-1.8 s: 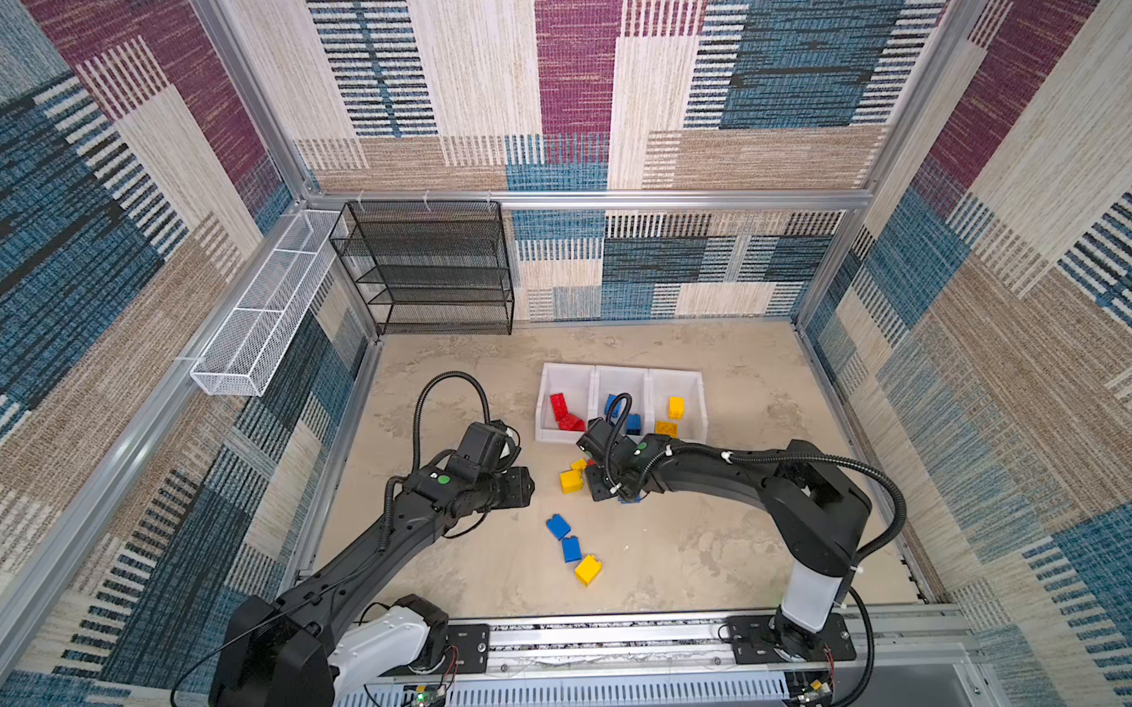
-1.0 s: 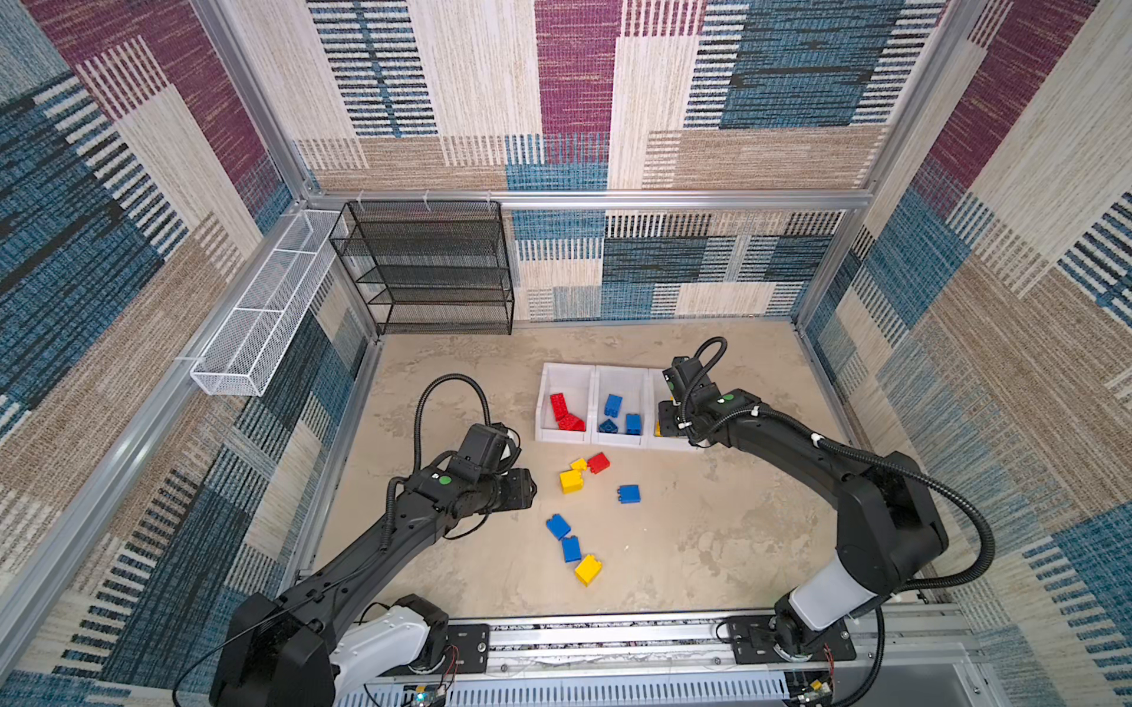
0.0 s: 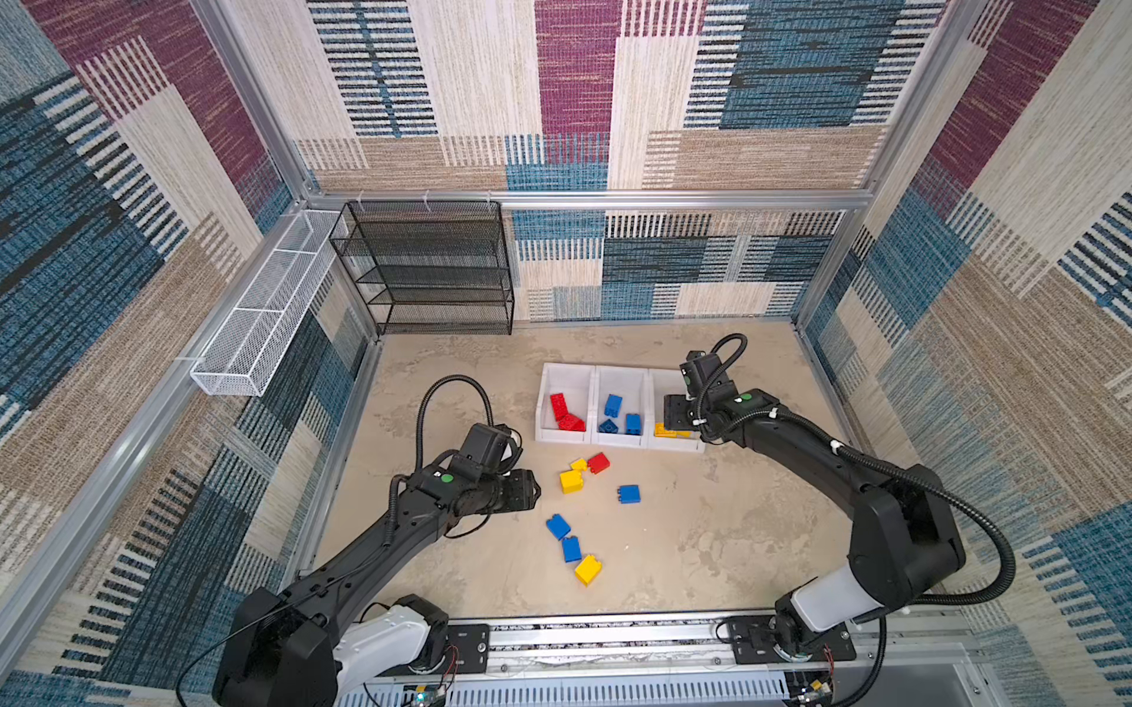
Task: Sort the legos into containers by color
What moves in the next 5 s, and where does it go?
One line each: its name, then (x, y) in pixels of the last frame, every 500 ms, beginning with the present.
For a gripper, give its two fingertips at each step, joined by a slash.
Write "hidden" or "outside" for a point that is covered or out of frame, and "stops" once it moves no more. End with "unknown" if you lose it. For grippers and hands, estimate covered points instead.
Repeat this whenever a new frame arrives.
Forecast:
blue lego brick: (557, 525) (557, 525) hidden (562, 525) hidden hidden hidden (605, 408) (603, 407) hidden hidden
robot's left gripper: (515, 495)/(540, 492) (528, 529)/(555, 526) (550, 530)/(577, 525) (558, 522)/(582, 522) (566, 511)/(580, 513) (556, 393)/(570, 394) (599, 391)/(612, 392) (602, 391)/(627, 393) (556, 414)/(583, 416) (496, 469)/(529, 467) (490, 485)/(523, 479)
robot's right gripper: (666, 412)/(699, 412) (669, 425)/(702, 426) (673, 433)/(707, 435) (675, 436)/(708, 437) (676, 436)/(709, 438) (680, 435)/(712, 437) (682, 437)/(714, 440) (682, 438)/(717, 442) (646, 456)/(680, 453) (589, 460)/(618, 451) (590, 465)/(611, 457)

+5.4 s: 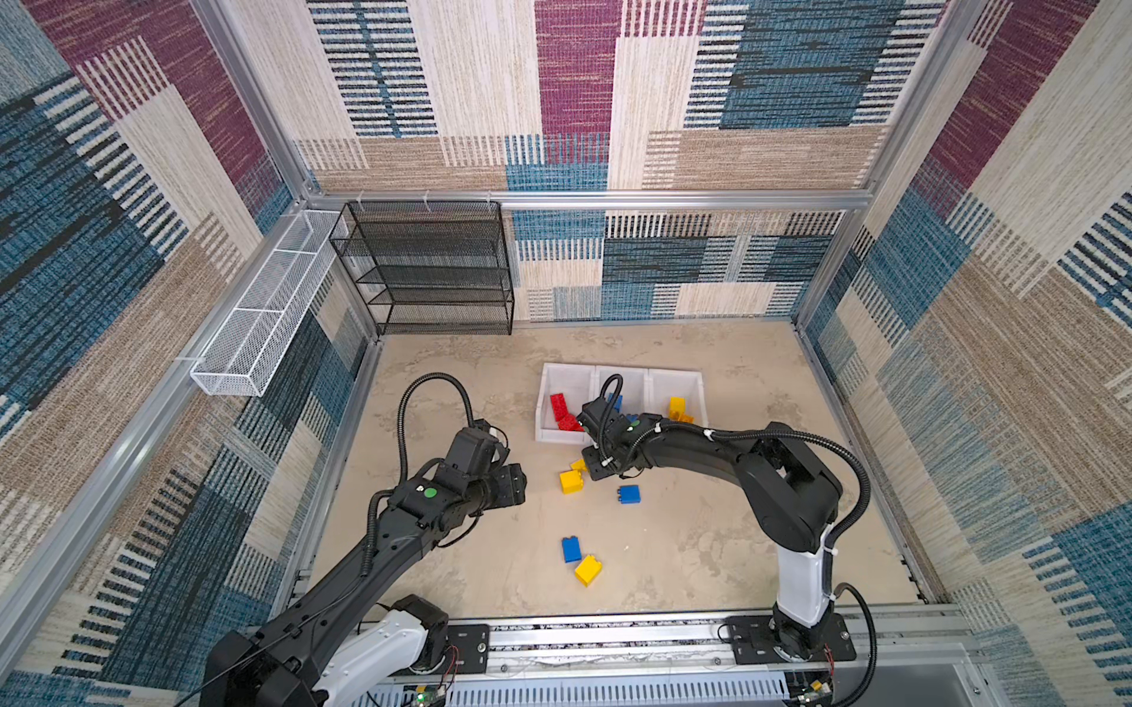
robot's left gripper: (492, 485)/(525, 480) (492, 486)/(525, 481) (491, 488)/(524, 483) (495, 493)/(528, 488) (516, 509)/(547, 506) (541, 551)/(573, 555) (575, 556)/(602, 563) (589, 567)/(602, 573) (643, 456)/(655, 462) (672, 398)/(684, 402) (659, 398)/(682, 405)
robot's right gripper: (591, 467)/(607, 460) (577, 434)/(593, 428) (558, 394)/(583, 385) (563, 396)/(591, 386) (593, 443)/(623, 433) (624, 472)/(656, 465) (632, 478)/(665, 473) (646, 472)/(679, 470) (711, 423)/(747, 430) (725, 424)/(763, 432) (720, 428)/(759, 434)

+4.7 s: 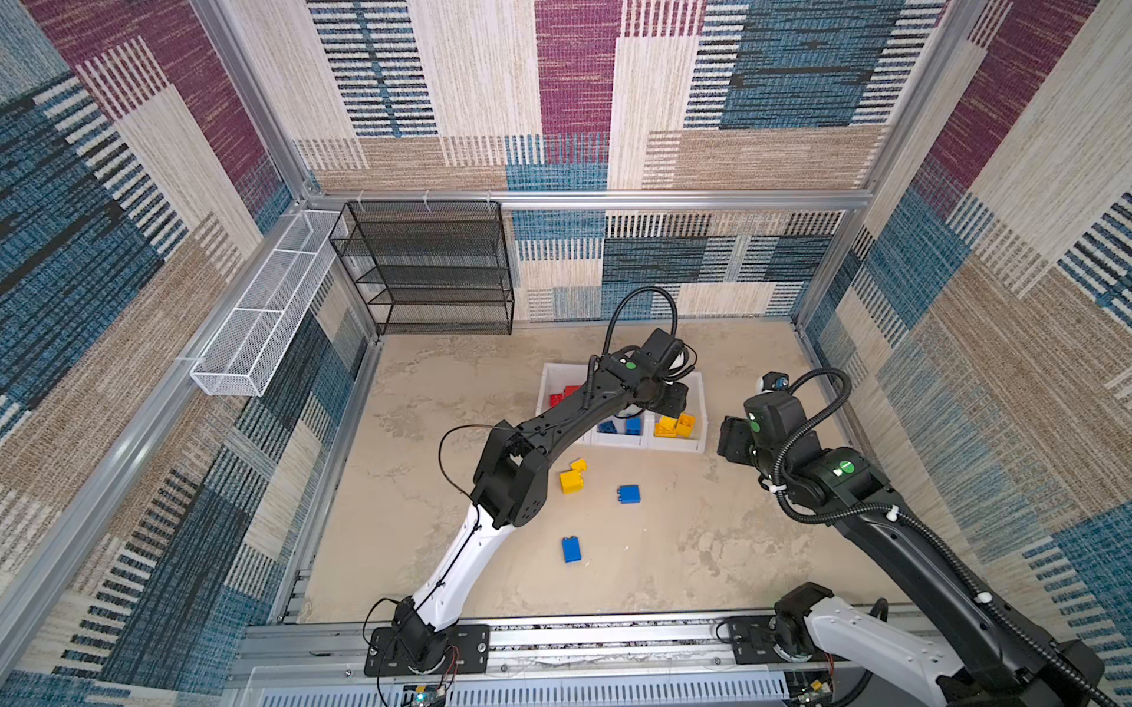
robot's left gripper: (665, 400)/(685, 406) (657, 397)/(680, 403) (624, 386)/(648, 391) (540, 399)/(567, 399) (490, 448)/(521, 445) (487, 464)/(518, 460) (488, 471)/(518, 467) (489, 479)/(519, 474) (489, 489)/(518, 482) (486, 496)/(515, 489) (490, 499)/(519, 492)
robot's right gripper: (723, 427)/(761, 434) (719, 429)/(758, 435) (701, 435)/(737, 439) (628, 456)/(660, 452) (557, 476)/(587, 466) (561, 482)/(581, 475) (569, 478)/(588, 472) (629, 412)/(649, 410) (649, 401)/(669, 399) (654, 400)/(673, 399) (652, 405)/(684, 405)

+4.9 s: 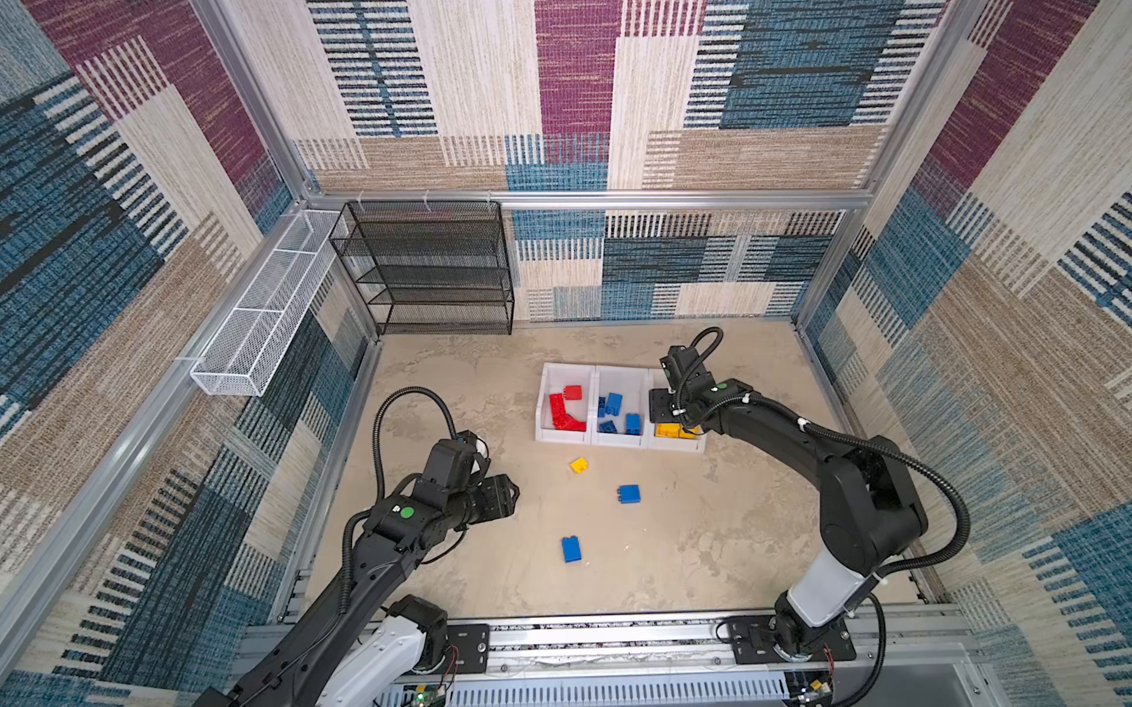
blue lego brick: (628, 493) (628, 493) (628, 493) (628, 493) hidden hidden hidden hidden (615, 426) stops
robot's left gripper: (489, 498)/(518, 491) (508, 496)/(537, 492) (565, 506)/(594, 507) (607, 502)/(637, 504) (614, 498)/(642, 502) (615, 497)/(638, 503) (619, 494)/(639, 499) (615, 420)/(634, 421) (603, 404)/(631, 406) (574, 392)/(609, 393) (482, 419)/(531, 414)
robot's right gripper: (652, 406)/(682, 405) (659, 399)/(693, 400) (678, 423)/(715, 426) (686, 433)/(724, 438) (689, 439)/(727, 444) (691, 439)/(728, 444) (692, 439)/(730, 445) (693, 439)/(730, 445) (693, 437)/(730, 443) (693, 438)/(730, 444) (629, 454)/(662, 450)

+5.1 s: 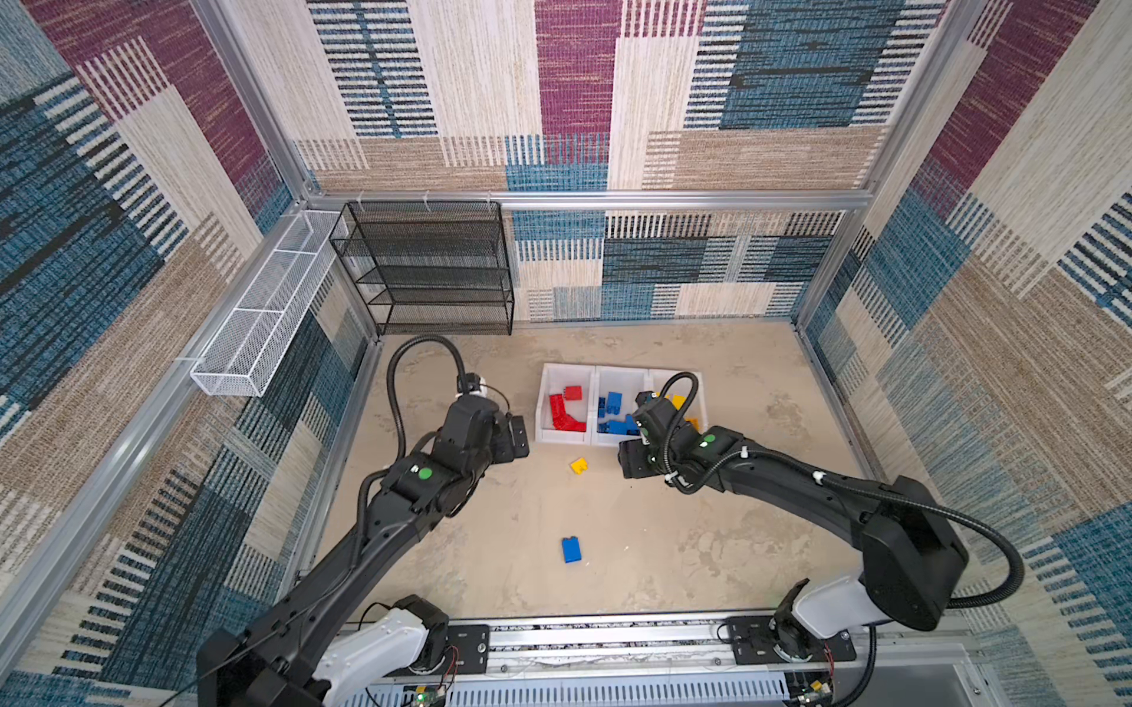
small yellow lego brick: (578, 465) (578, 465) hidden hidden hidden hidden hidden hidden (676, 422) stops
robot's left gripper: (473, 430)/(522, 423) (455, 469)/(502, 457) (461, 477)/(505, 465) (465, 482)/(508, 470) (470, 485)/(511, 473) (474, 487)/(515, 475) (477, 492)/(520, 480) (515, 542)/(561, 540) (556, 543)/(595, 544) (568, 548)/(586, 549) (593, 505)/(607, 507)
robot's right gripper: (620, 456)/(652, 452) (574, 460)/(599, 448) (570, 467)/(586, 458) (581, 469)/(594, 462) (642, 409)/(656, 406) (665, 410)/(685, 408) (661, 405)/(693, 401) (670, 419)/(704, 414) (673, 433)/(707, 428) stops

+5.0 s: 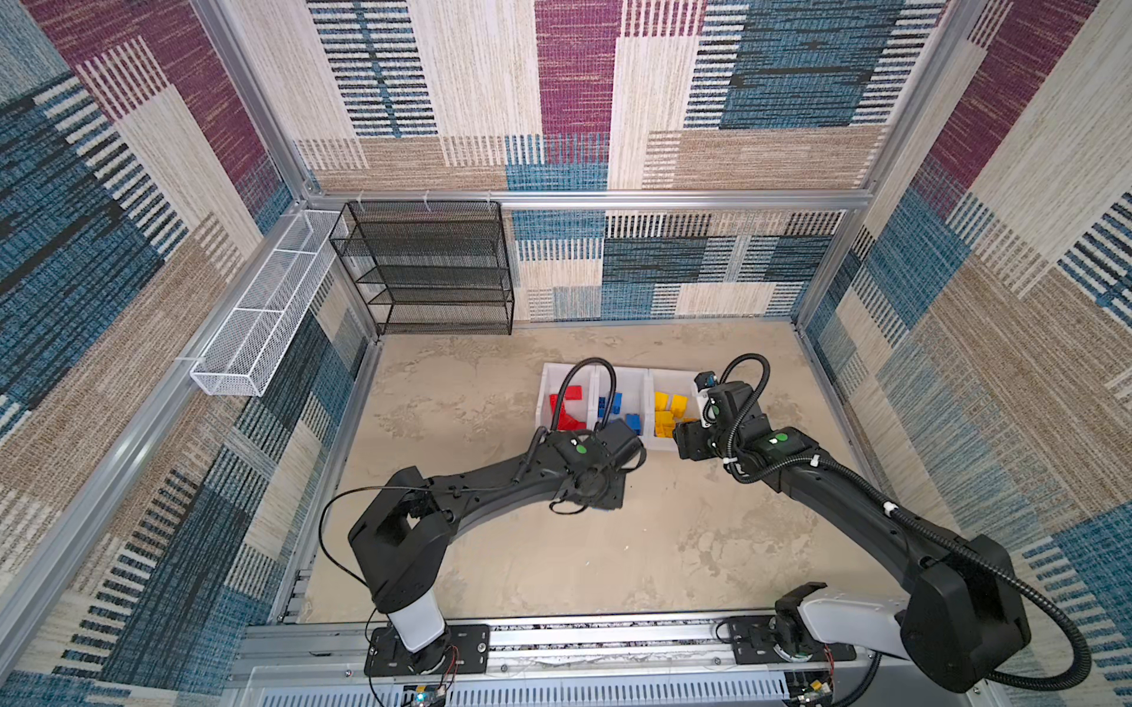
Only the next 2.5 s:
robot's left gripper: (597, 493)/(610, 495) (624, 384)/(636, 385) (610, 388)/(639, 391) (474, 373)/(525, 373) (406, 450)/(452, 444) (425, 426)/(468, 423)
robot's right gripper: (674, 434)/(708, 428) (680, 430)/(715, 426) (687, 431)/(723, 428) (721, 399)/(772, 402) (757, 417)/(804, 432) (738, 411)/(783, 417)

